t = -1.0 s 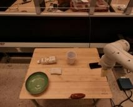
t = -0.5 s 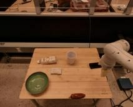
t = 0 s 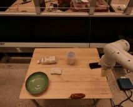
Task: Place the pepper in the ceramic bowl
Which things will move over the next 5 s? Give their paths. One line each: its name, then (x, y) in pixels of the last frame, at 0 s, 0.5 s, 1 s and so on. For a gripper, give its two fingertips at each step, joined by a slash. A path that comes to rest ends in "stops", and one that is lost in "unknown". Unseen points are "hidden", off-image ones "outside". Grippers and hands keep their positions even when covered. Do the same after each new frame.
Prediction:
robot's right gripper: (102, 76)/(99, 63) (102, 76)/(99, 63) (102, 76)/(99, 63) (102, 77)/(98, 65) (95, 89)/(92, 75) (92, 99)/(88, 84) (91, 99)/(86, 85) (82, 100)/(78, 86) (78, 101)/(74, 88) (78, 101)/(75, 90) (76, 95)/(76, 93)

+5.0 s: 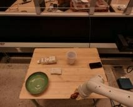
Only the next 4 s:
red pepper: (76, 95) (70, 90) (59, 83) (42, 85) (31, 88) (30, 86) (32, 84) (32, 83) (34, 86)
robot's right gripper: (76, 95)/(76, 93) (71, 90)/(71, 89) (59, 81)/(59, 80) (40, 83)/(40, 82) (30, 87)/(30, 85) (31, 84)/(30, 83) (33, 84)/(31, 80) (34, 86)/(31, 76) (34, 86)/(31, 76)

